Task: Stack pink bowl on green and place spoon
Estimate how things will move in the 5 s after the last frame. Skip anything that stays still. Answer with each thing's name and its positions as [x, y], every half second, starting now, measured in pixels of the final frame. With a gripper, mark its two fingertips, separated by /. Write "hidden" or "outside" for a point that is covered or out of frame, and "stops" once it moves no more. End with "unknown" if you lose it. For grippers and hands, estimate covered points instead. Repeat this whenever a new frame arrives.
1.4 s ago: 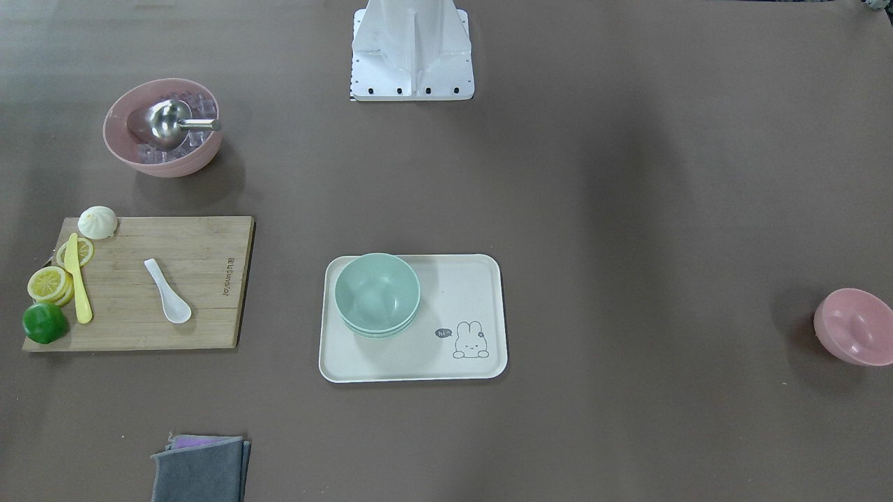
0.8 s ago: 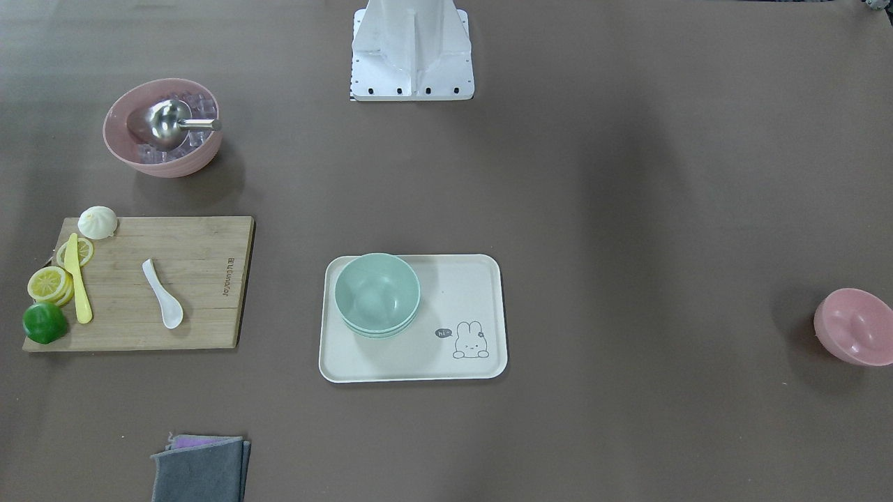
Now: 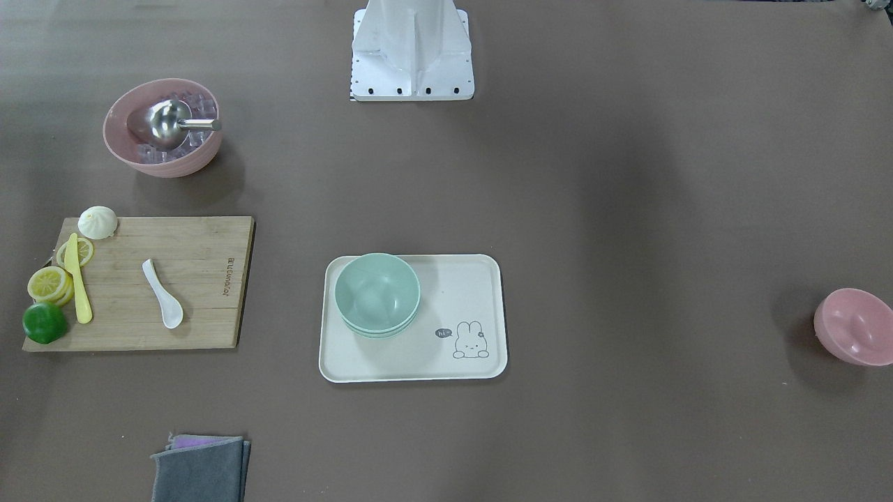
robot's left gripper: outside outside outside outside outside outside outside outside outside/[891, 290] outside/[884, 312] outside/[887, 313]

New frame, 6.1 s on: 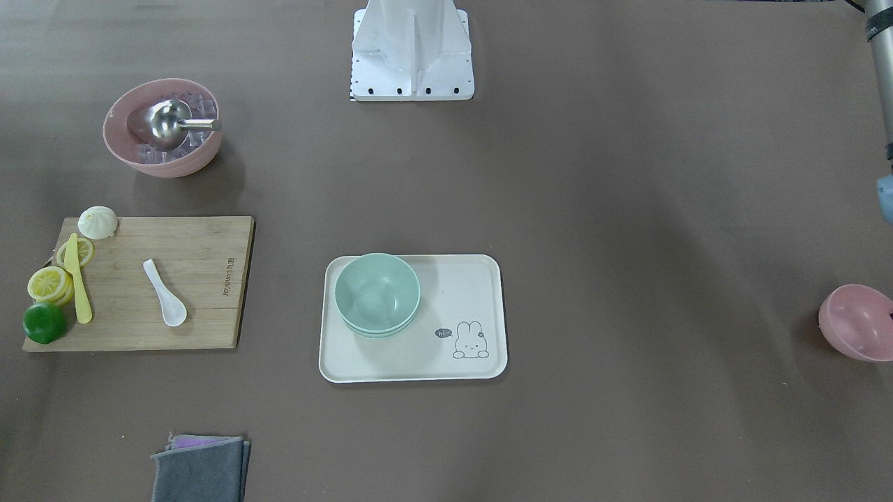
small pink bowl: [860, 322] [818, 328] [776, 333] [734, 339] [579, 317] [417, 294] [390, 284] [380, 281] stops
robot's left gripper: outside outside [889, 328]/[887, 329] [786, 328]/[785, 329] [569, 289]/[567, 290] [459, 278]/[457, 279] [425, 261]/[422, 262] [429, 273]/[427, 273] [421, 267]/[419, 267] stops

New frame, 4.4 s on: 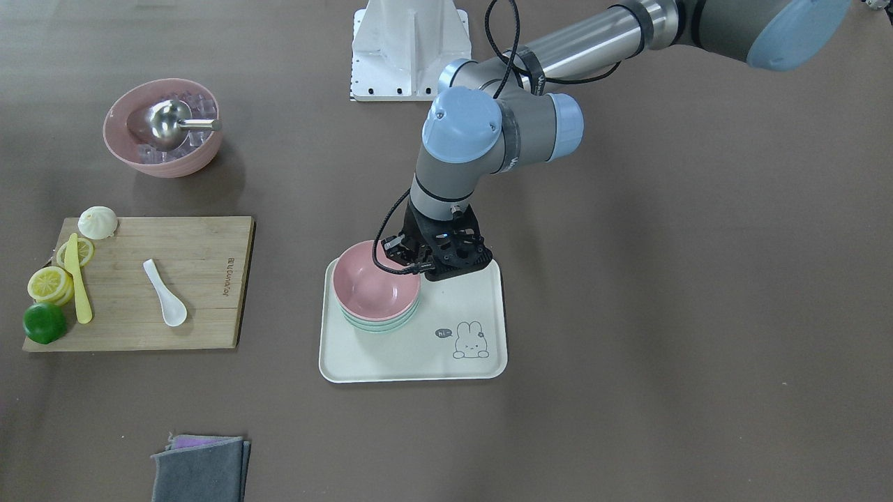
robot's left gripper: [419, 267]/[417, 267] [421, 270]/[419, 271] [439, 270]/[409, 276] [565, 281]/[513, 284] [775, 292]/[720, 285] outside outside stops
robot's right gripper: outside outside outside outside outside [39, 239]/outside [121, 269]/[61, 291] [169, 275]/[118, 299] [173, 276]/[135, 294] [173, 276]/[144, 291] [166, 281]/[154, 287]

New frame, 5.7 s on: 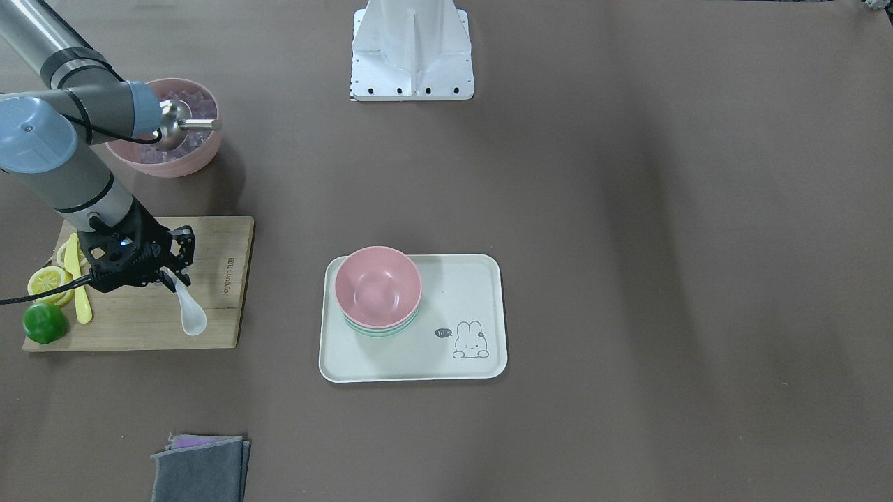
white soup spoon: [187, 304] [276, 295] [365, 286] [379, 284] [372, 284] [376, 280] stops
robot's right gripper: [187, 285]/[177, 290] [270, 262]/[259, 265] [378, 262]/[367, 262] [394, 268]/[384, 268] [381, 269]/[370, 268] [392, 270]/[352, 266] [358, 294]/[299, 288] [221, 331]/[156, 324] outside outside outside

